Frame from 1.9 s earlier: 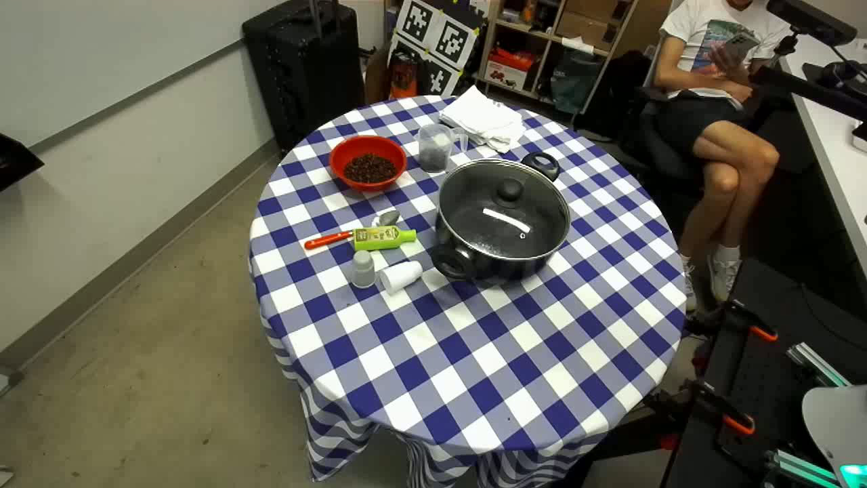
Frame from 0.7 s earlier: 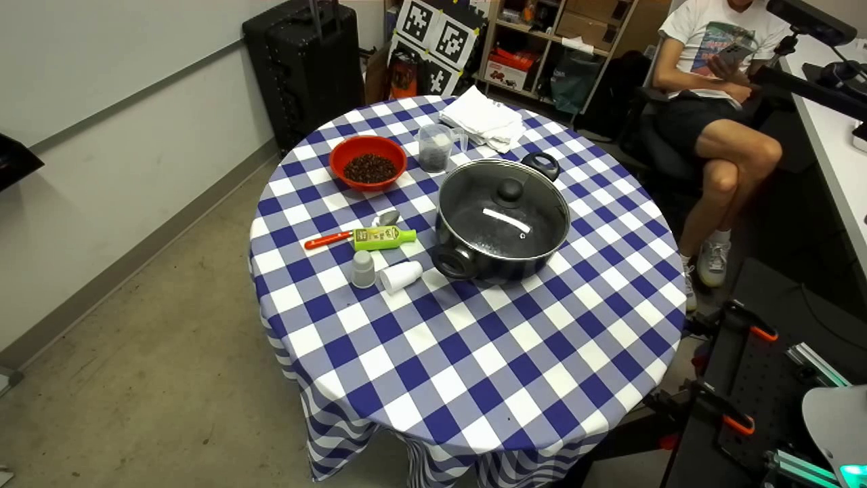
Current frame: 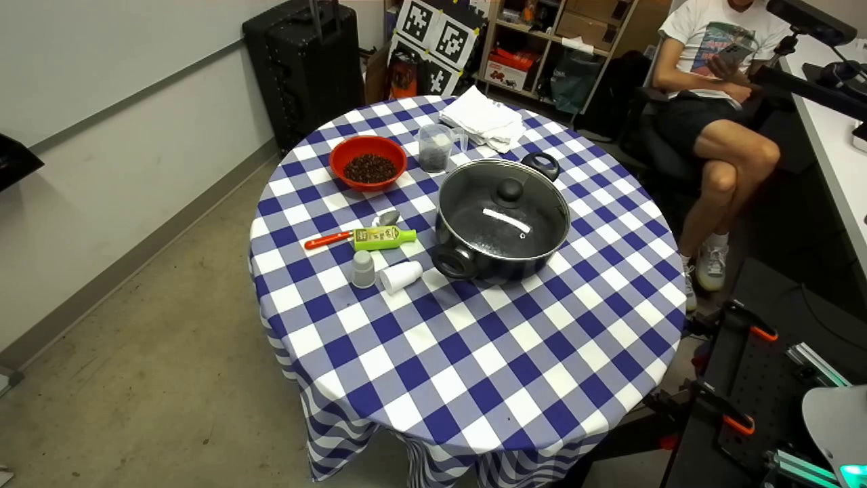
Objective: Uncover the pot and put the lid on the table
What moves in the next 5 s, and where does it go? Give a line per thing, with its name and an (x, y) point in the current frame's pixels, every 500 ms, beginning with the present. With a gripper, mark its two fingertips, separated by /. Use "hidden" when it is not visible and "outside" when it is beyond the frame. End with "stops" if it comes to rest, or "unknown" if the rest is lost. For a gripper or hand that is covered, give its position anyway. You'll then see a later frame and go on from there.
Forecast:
gripper: outside outside outside/(850, 224) (778, 165)/(733, 197) (681, 149)/(634, 172) (611, 135)/(565, 155) (560, 147)/(516, 164) (541, 168)/(498, 185) (538, 176)/(496, 191) (536, 181)/(494, 194) (532, 188)/(489, 199)

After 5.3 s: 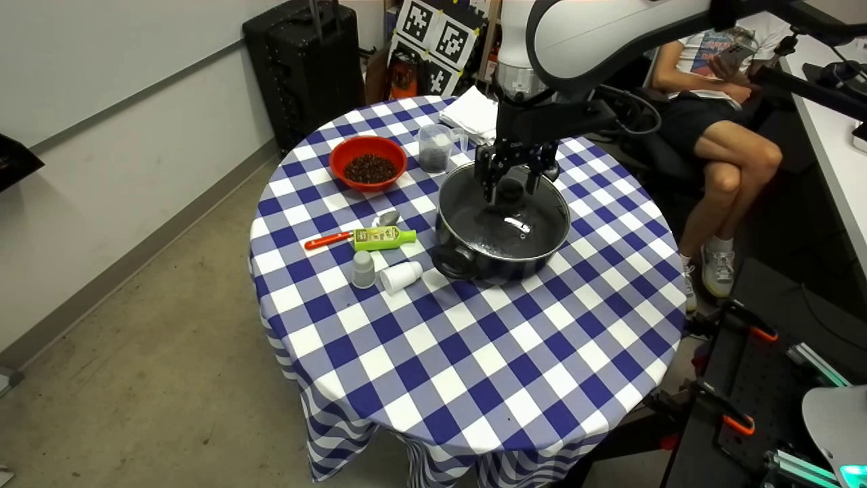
glass pot lid with black knob: (504, 209) (505, 208) (504, 195) (587, 156) (659, 131) (663, 197) (659, 249) (638, 257) (631, 255) (626, 256) (620, 256)
gripper: (530, 191)/(492, 201) (525, 195)/(503, 201) (526, 180)/(504, 187) (580, 100)/(558, 108) (704, 110)/(679, 116) (716, 185)/(690, 189) (679, 241)/(654, 244) (651, 247)/(626, 247) (651, 248)/(627, 246) (646, 249)/(622, 246) (638, 252)/(614, 247)

